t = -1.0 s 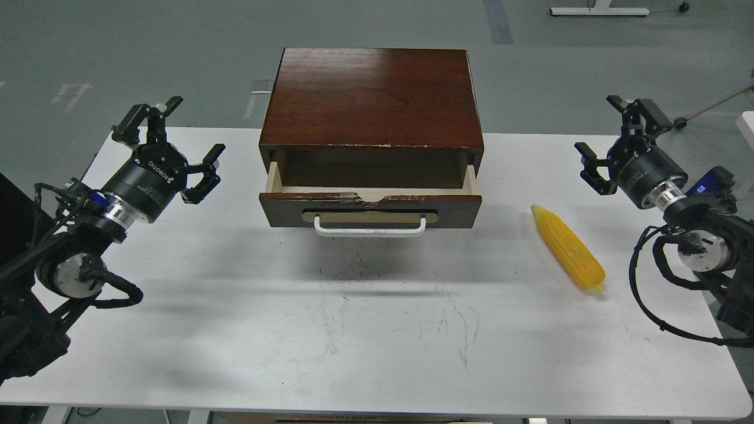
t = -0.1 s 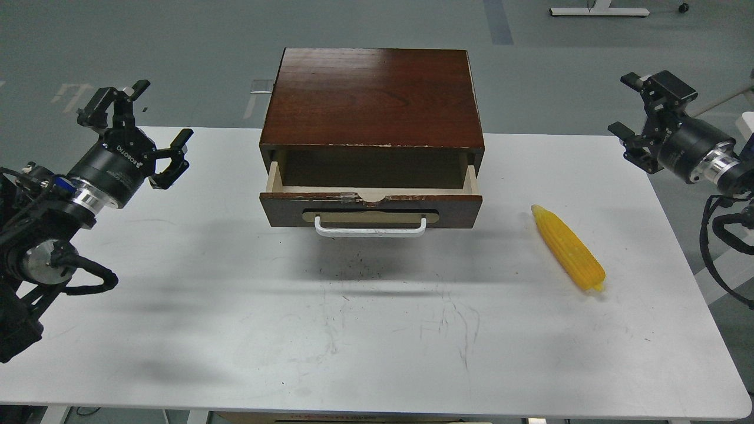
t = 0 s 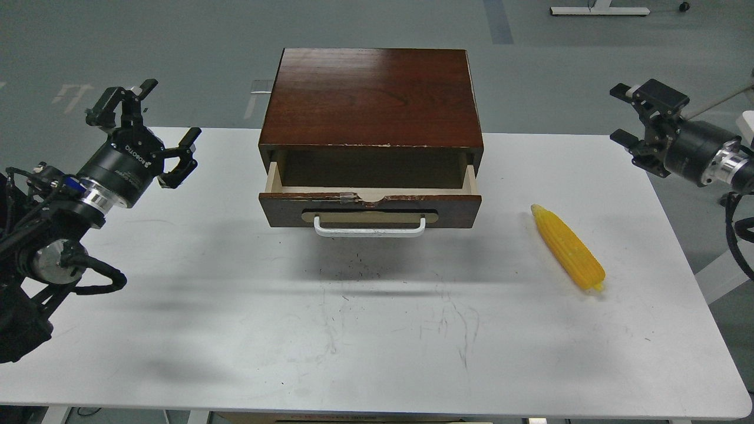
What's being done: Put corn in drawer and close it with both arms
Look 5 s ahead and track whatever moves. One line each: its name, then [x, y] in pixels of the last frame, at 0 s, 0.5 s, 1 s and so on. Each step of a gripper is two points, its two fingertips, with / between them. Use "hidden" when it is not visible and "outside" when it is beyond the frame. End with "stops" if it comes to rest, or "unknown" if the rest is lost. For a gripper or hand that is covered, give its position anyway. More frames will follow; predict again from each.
yellow corn cob: [569, 249] [569, 248] [569, 247] [565, 241] [536, 113] [392, 121] [363, 150] [369, 168] [372, 155] hidden [384, 148]
robot's left gripper: [145, 78]/[189, 122] [155, 80]/[198, 123] [156, 80]/[199, 123] [158, 81]/[201, 124] [156, 74]/[199, 118] [154, 70]/[198, 114] [147, 68]/[191, 112] [146, 68]/[190, 112] [148, 67]/[192, 112] [150, 67]/[195, 111] [168, 77]/[203, 123]
robot's right gripper: [617, 88]/[614, 131] [574, 196]/[607, 198] [568, 246]/[599, 236] [570, 250]/[570, 250] [545, 126]/[546, 125] [408, 119]/[409, 118] [392, 171]/[392, 170] [392, 195]/[396, 154] [369, 127]/[391, 76] [492, 12]/[513, 37] [583, 82]/[556, 129]

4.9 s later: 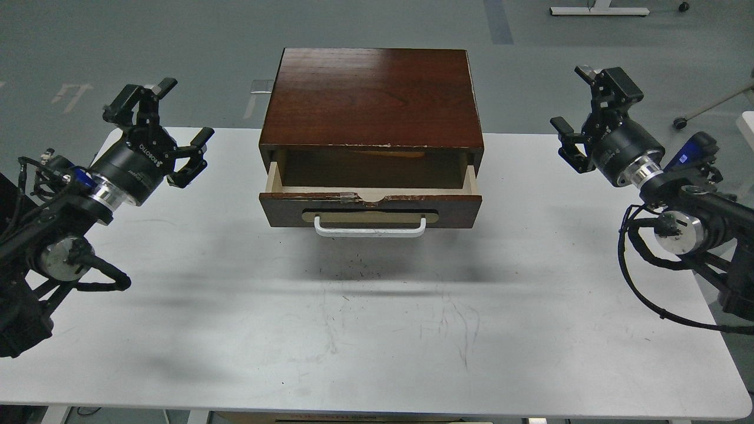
wooden drawer with white handle: [371, 192] [371, 192] [371, 192] [371, 192] [370, 190] [369, 187] [369, 181] [370, 171] [371, 161] stops
robot's left gripper: [165, 76]/[203, 121] [243, 34]/[259, 81] [407, 176]/[391, 180] [406, 241]/[406, 241] [377, 243]/[377, 243] [372, 235]/[372, 235] [360, 217]/[360, 217] [356, 201]/[356, 201] [349, 190]/[349, 190] [353, 192]/[353, 192] [301, 104]/[313, 147]
robot's right gripper: [580, 69]/[556, 116] [593, 105]/[565, 149] [600, 114]/[572, 157] [607, 122]/[580, 165] [604, 126]/[578, 168] [603, 131]/[578, 173] [605, 136]/[580, 178] [605, 141]/[580, 182] [605, 146]/[580, 187] [605, 146]/[581, 187] [609, 141]/[582, 182]

